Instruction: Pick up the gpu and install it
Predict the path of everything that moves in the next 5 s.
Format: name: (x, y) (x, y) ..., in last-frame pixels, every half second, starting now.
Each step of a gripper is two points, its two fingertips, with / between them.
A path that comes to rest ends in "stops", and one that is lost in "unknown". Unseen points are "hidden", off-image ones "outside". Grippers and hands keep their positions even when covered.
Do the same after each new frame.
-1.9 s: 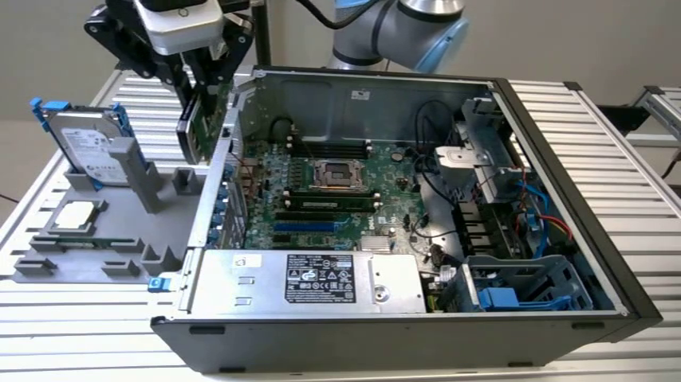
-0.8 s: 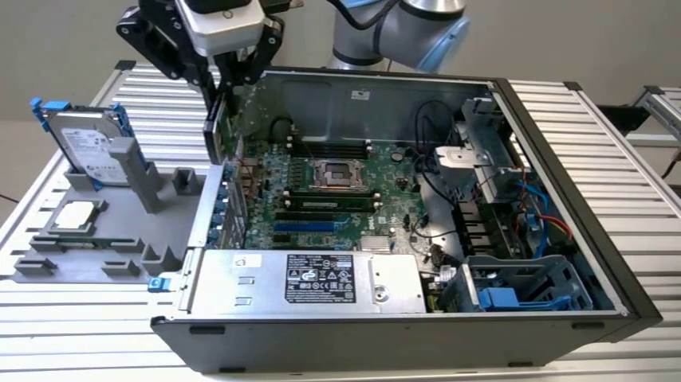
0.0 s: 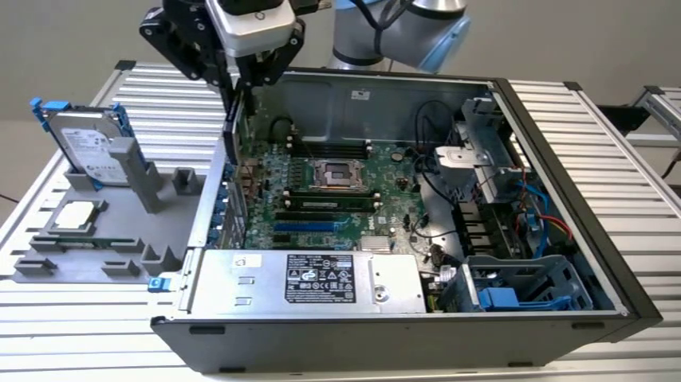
graphics card: (240, 118) (250, 117) (260, 117) (270, 117) (279, 117) (288, 116) (297, 116) (306, 116) (315, 116) (323, 116) (333, 116)
gripper: (243, 107)/(243, 107) (254, 107)/(254, 107) (264, 107)/(264, 107) (274, 108)/(274, 108) (283, 108)/(283, 108) (291, 108)/(291, 108) (300, 108)/(300, 108) (308, 108)/(308, 108) (317, 108)/(317, 108) (325, 108)/(325, 108) (333, 109)/(333, 109)

